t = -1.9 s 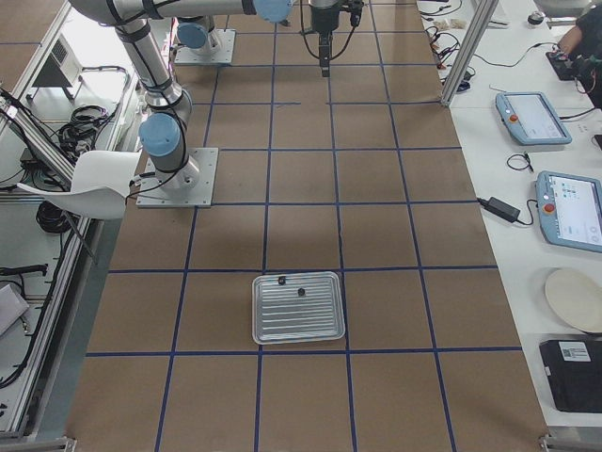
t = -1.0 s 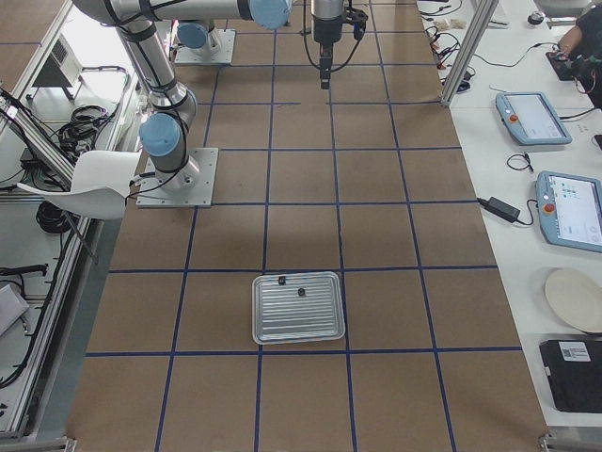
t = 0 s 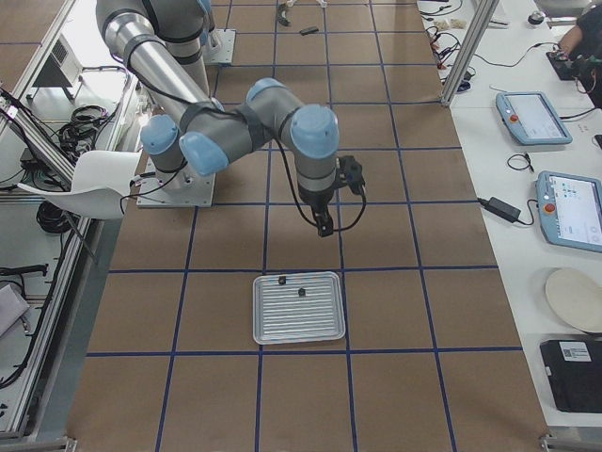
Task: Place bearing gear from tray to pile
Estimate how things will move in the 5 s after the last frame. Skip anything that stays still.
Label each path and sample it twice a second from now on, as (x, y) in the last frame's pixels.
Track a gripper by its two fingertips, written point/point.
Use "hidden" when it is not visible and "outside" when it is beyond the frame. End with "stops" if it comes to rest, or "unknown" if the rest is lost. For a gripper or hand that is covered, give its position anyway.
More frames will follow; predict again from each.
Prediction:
small black bearing gear: (301, 292) hidden hidden hidden hidden hidden hidden (313, 299) (317, 240) (322, 177) (326, 124)
robot's right gripper: (313, 204)/(324, 234) (314, 267)/(323, 297) (308, 280)/(315, 307) (298, 286)/(303, 310) (295, 289)/(298, 303) (295, 288)/(299, 302) (296, 289)/(299, 299) (300, 287)/(302, 293) (314, 231)/(316, 238) (318, 160)/(318, 165) (325, 116)/(324, 120)

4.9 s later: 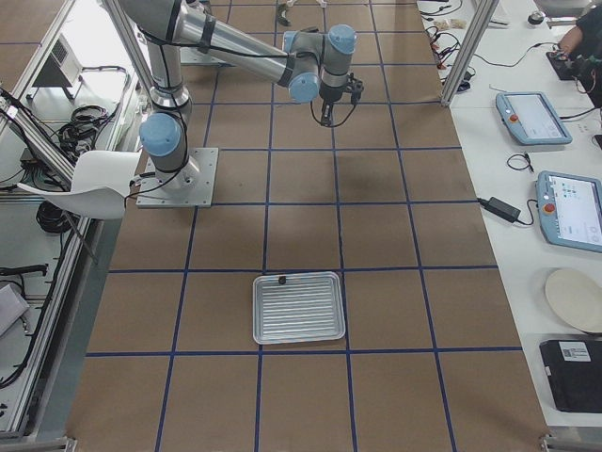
small black bearing gear: (325, 124) (326, 121) (328, 117) (328, 114) hidden hidden (325, 100) (325, 100) (325, 101) (326, 94) (328, 65)
robot's left gripper: outside outside outside outside (332, 29)/(335, 41) (329, 70)/(331, 83) (324, 86)/(326, 100) (323, 94)/(324, 107) (325, 97)/(326, 107) (325, 99)/(326, 103) (331, 69)/(331, 72)
robot's right gripper: (323, 122)/(323, 127) (325, 97)/(323, 101) (324, 96)/(321, 105) (331, 104)/(328, 121) (325, 152)/(329, 174) (299, 203)/(310, 229) (274, 257)/(301, 272) (269, 273)/(297, 277) (273, 278)/(300, 279) stops

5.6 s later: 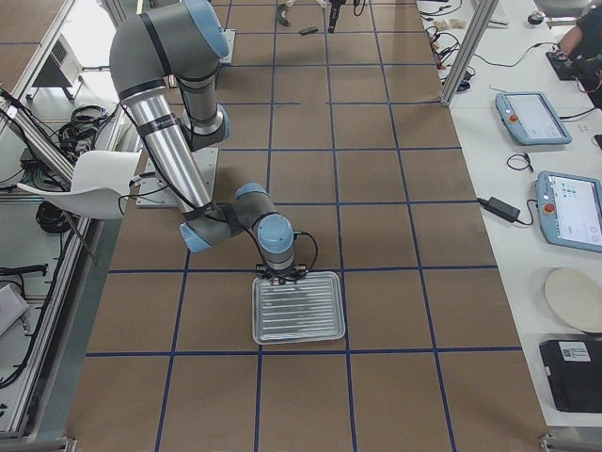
small black bearing gear: (331, 31) (322, 25) (312, 20) hidden hidden hidden hidden hidden hidden hidden hidden
small black bearing gear: (281, 280) (281, 281) (281, 283) (293, 236) (308, 178) (323, 121) (327, 107) (328, 102) (330, 98) stops
robot's left gripper: (327, 26)/(327, 29) (315, 19)/(315, 22) (309, 20)/(309, 23) (308, 17)/(307, 21) outside/(315, 10) outside outside outside/(322, 2) (327, 11)/(327, 22) (326, 46)/(327, 59) (324, 72)/(326, 86)
robot's right gripper: (273, 283)/(294, 283) (276, 284)/(290, 284) (278, 285)/(286, 285) (292, 245)/(300, 247) (311, 171)/(317, 174) (319, 117)/(322, 121) (329, 92)/(331, 96) (331, 88)/(336, 99) (337, 73)/(344, 90) (325, 51)/(330, 69) (316, 44)/(319, 62)

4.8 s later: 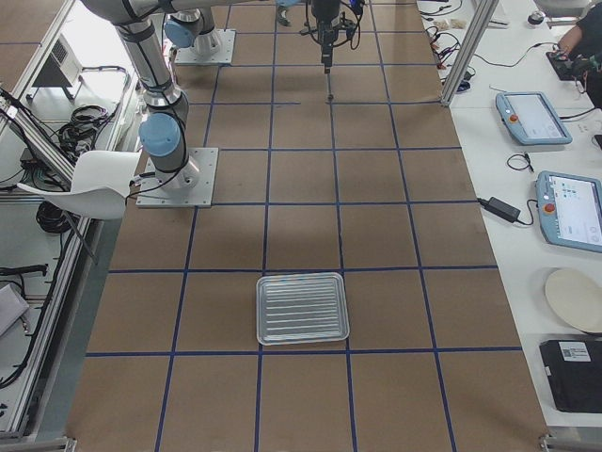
small black bearing gear: (330, 97) (330, 97) (330, 96) (333, 83) (335, 70) (337, 62) hidden hidden hidden hidden hidden
robot's left gripper: (324, 63)/(326, 76) (326, 82)/(328, 95) (326, 91)/(328, 103) (329, 96)/(330, 102) (331, 90)/(332, 94) (335, 42)/(335, 45) (322, 10)/(321, 14) (306, 11)/(305, 14) (307, 16)/(306, 19) stops

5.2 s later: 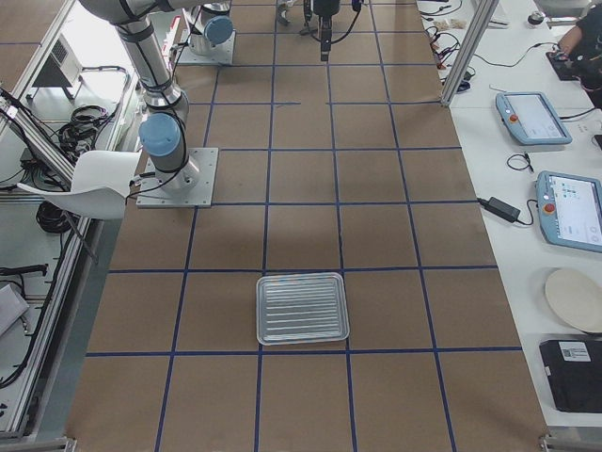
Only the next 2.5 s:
robot's left gripper: (307, 20)/(306, 23) (316, 1)/(314, 7) outside outside outside outside

